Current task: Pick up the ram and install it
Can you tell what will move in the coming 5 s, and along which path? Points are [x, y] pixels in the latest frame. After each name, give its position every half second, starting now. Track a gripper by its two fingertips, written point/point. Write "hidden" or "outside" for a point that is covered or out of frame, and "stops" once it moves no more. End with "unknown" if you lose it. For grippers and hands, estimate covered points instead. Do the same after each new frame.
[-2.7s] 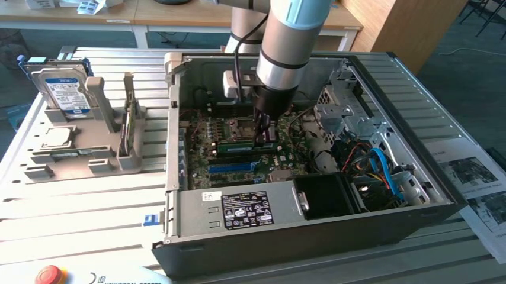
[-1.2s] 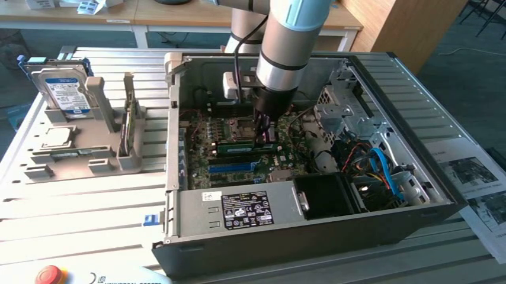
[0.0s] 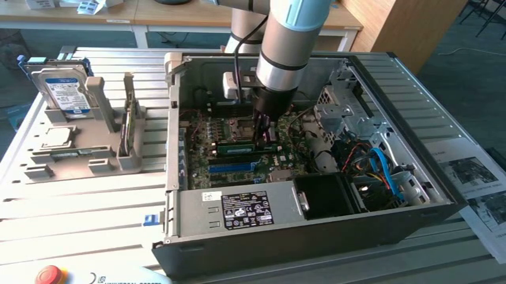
gripper: [256, 143]/[258, 150] [256, 143]/[258, 150] [256, 142]/[258, 150] [257, 139]/[258, 147] [257, 136]/[259, 144] [258, 131]/[260, 139] [261, 116]/[263, 124] [262, 111]/[264, 119] stops

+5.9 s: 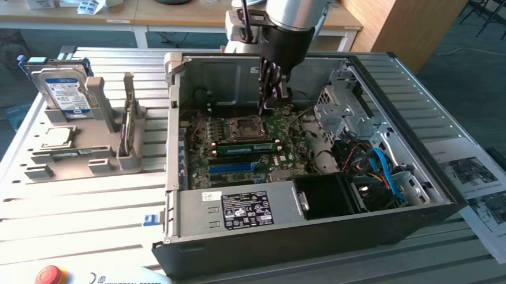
gripper: [262, 109]/[264, 117] [263, 113]/[263, 113] [263, 113]/[263, 113] [263, 113]/[263, 113] [265, 113]/[265, 113] [267, 113]/[267, 113] [271, 112]/[271, 113] [275, 112]/[275, 112] [279, 112]/[279, 112] [283, 112]/[283, 112] [286, 112]/[286, 112]

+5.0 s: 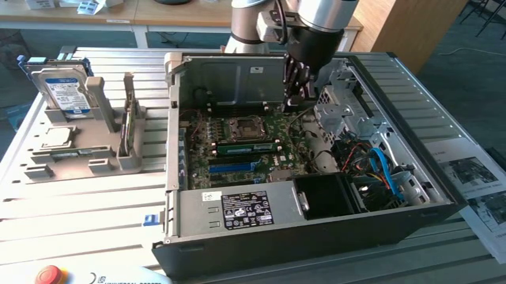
gripper: [286, 112]/[286, 112] [286, 112]/[286, 112] [286, 113]/[286, 113] [285, 115]/[285, 116] [284, 118]/[284, 118] [284, 120]/[284, 120] [283, 122]/[283, 122] [283, 124]/[283, 124] [282, 126]/[282, 126] [282, 128]/[282, 128] [281, 130]/[281, 131]

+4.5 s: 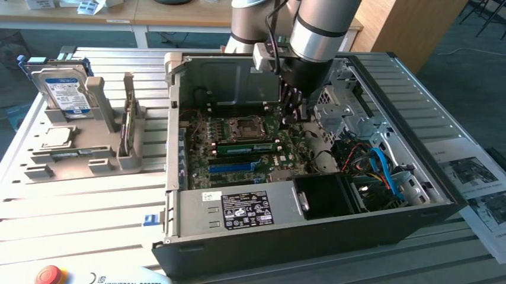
gripper: [282, 128]/[282, 128] [281, 130]/[281, 131] [280, 133]/[280, 133] [280, 135]/[280, 135] [279, 137]/[279, 137] stops

